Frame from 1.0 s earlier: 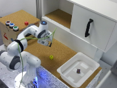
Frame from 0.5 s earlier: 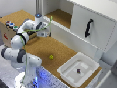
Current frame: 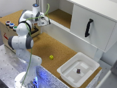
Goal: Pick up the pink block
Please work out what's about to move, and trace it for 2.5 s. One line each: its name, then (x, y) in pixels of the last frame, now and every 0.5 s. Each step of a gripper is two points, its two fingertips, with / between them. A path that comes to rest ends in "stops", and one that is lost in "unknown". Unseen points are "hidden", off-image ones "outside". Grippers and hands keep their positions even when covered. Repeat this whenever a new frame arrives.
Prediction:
gripper: (41, 24)/(35, 25) (36, 20)/(30, 22) (32, 18)/(28, 22) (29, 19)/(25, 22) (29, 20)/(25, 23) (29, 20)/(26, 23)

